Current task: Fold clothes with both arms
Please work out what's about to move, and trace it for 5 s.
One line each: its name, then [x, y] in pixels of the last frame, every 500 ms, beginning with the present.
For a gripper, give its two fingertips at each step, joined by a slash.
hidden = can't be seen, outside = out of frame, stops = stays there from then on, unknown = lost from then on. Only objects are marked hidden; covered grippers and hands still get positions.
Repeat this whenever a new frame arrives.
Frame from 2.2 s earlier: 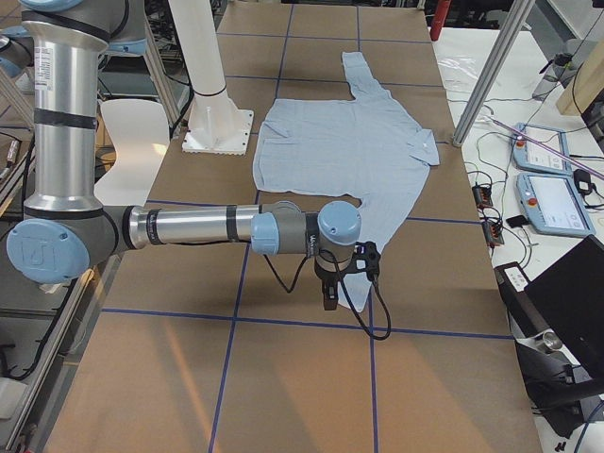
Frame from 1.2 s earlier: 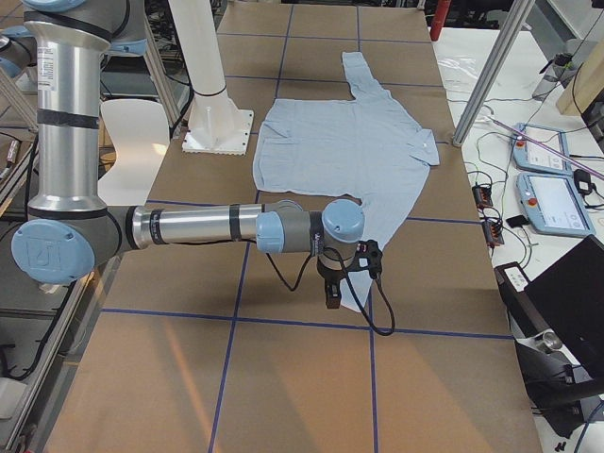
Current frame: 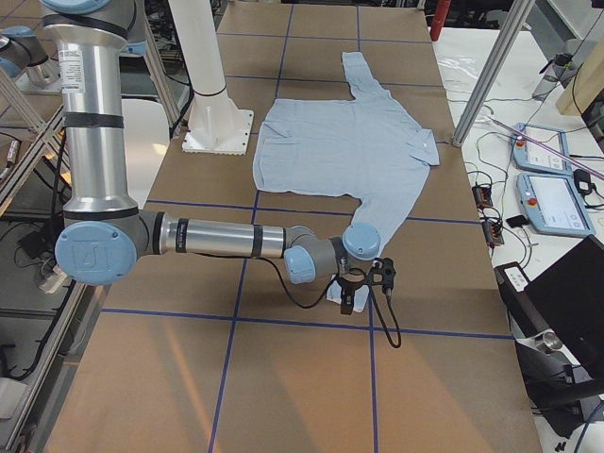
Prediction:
robot's right gripper: [345, 279]/[344, 308] [347, 276]/[341, 303] [344, 279]/[338, 304] [345, 281]/[338, 304] [342, 284]/[335, 306] [340, 288]/[335, 304] [339, 292]/[339, 292] [343, 277]/[343, 277] [358, 239]/[358, 239] [375, 173]/[375, 173] [377, 129]/[377, 129]

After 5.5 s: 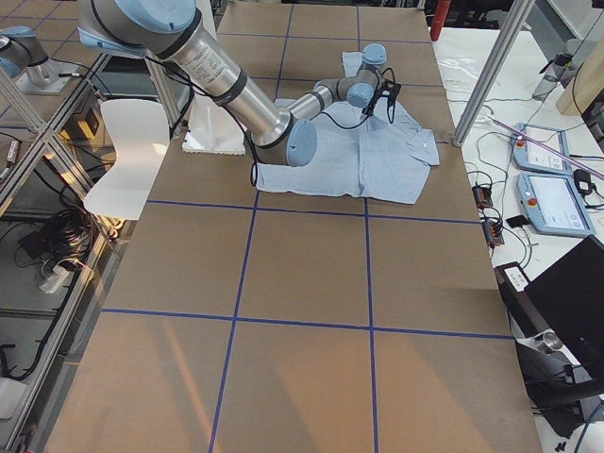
robot's left gripper: outside outside outside/[338, 5] [341, 22]/[340, 28] [346, 41]/[345, 48] [343, 52]/[342, 59] [343, 53]/[343, 60] [344, 52]/[343, 59] [343, 53]/[343, 58] [345, 55]/[345, 55] [351, 53]/[351, 53]
robot's right gripper: [370, 115]/[370, 115] [367, 113]/[366, 114] [366, 95]/[359, 109] [372, 102]/[362, 119] [373, 114]/[363, 131] [373, 117]/[362, 134] [373, 117]/[362, 135] [373, 117]/[362, 135] [372, 116]/[362, 133] [371, 117]/[361, 134] [371, 121]/[361, 139]

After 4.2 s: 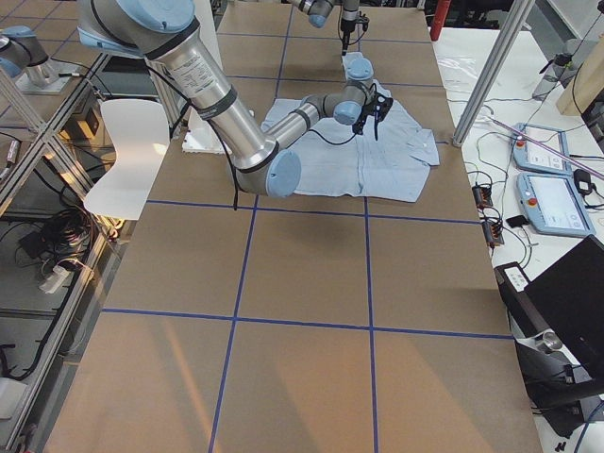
robot's left gripper: [344, 54]/[343, 57] [347, 54]/[347, 54] [356, 54]/[356, 54] [354, 72]/[354, 72] [350, 96]/[350, 96] [354, 114]/[354, 114] [349, 130]/[349, 130] [341, 134]/[344, 137] [330, 113]/[335, 116] [326, 95]/[329, 98] [328, 91]/[331, 94]
robot's right gripper: [372, 117]/[361, 134] [371, 118]/[360, 135] [373, 128]/[362, 146] [381, 157]/[372, 176] [383, 177]/[375, 196] [383, 183]/[375, 202] [381, 192]/[374, 212] [378, 194]/[371, 214] [355, 183]/[347, 203] [310, 168]/[298, 186] [283, 176]/[269, 192]

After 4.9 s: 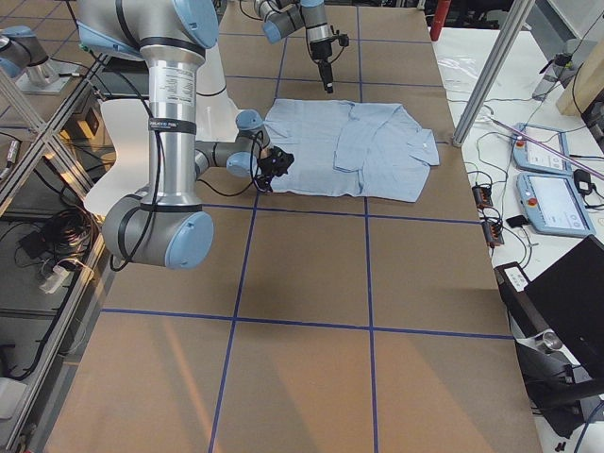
robot's left gripper: [328, 91]/[331, 94] [329, 90]/[331, 92] [328, 88]/[331, 91] [327, 86]/[329, 88] [327, 84]/[330, 86] [326, 84]/[329, 86] [306, 93]/[309, 98] [287, 94]/[291, 101] [278, 96]/[281, 103] [274, 99]/[277, 105] [274, 101]/[276, 106]
robot's right gripper: [286, 175]/[272, 191] [277, 182]/[264, 195] [270, 183]/[261, 193] [264, 187]/[258, 194] [260, 189]/[259, 190] [259, 186]/[259, 186] [256, 182]/[256, 182] stops

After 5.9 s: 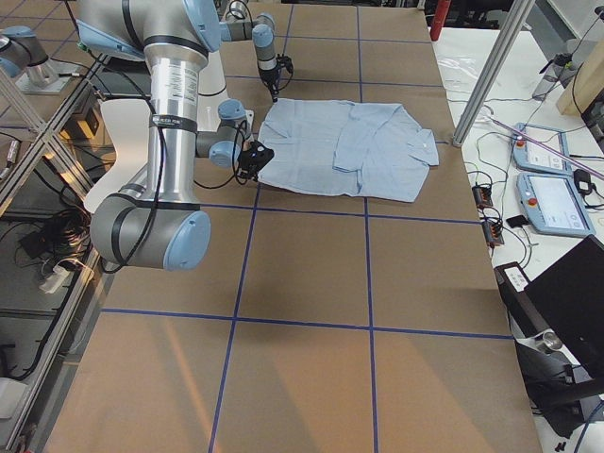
light blue shirt: [345, 148] [340, 145] [335, 142] [343, 144] [354, 147] [362, 149] [366, 150] [371, 151] stops
robot's left gripper: [276, 102]/[276, 102] [275, 93]/[275, 93] [269, 76]/[269, 76] [289, 65]/[289, 65] [322, 64]/[322, 64] [353, 79]/[353, 79] [380, 95]/[380, 95] [390, 101]/[390, 101] stops
robot's right gripper: [257, 181]/[257, 181] [253, 175]/[253, 175] [244, 164]/[244, 164] [266, 156]/[266, 156] [308, 158]/[308, 158] [352, 166]/[352, 166] [384, 181]/[384, 181] [396, 194]/[396, 194] stops

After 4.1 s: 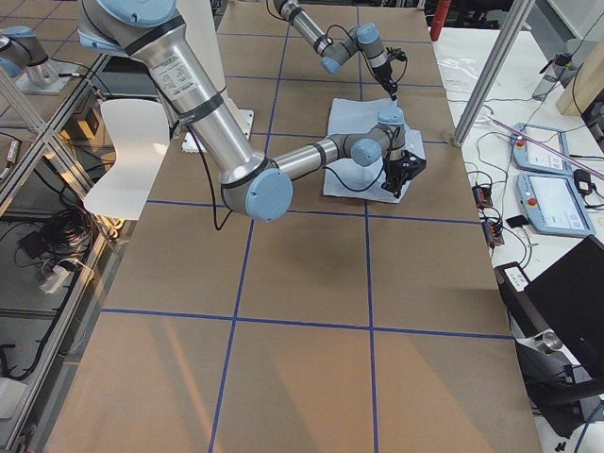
light blue shirt: [372, 151] [372, 151] [372, 151] [372, 151] [372, 151] [372, 151] [372, 151] [372, 151] [372, 151] [363, 154] [347, 159]
robot's left gripper: [394, 101]/[394, 101] [395, 101]/[395, 101] [393, 101]/[394, 102] [392, 100]/[394, 102] [393, 100]/[395, 101] [392, 99]/[395, 101] [391, 99]/[394, 100] [390, 97]/[392, 99] [389, 96]/[392, 98] [389, 96]/[391, 98] [385, 93]/[387, 94]
robot's right gripper: [397, 197]/[397, 197] [397, 196]/[397, 196] [398, 193]/[396, 194] [402, 183]/[390, 194] [380, 179]/[365, 194] [352, 181]/[336, 195] [338, 186]/[321, 199] [333, 189]/[317, 200] [330, 190]/[321, 196] [325, 189]/[325, 189] [298, 181]/[298, 181]

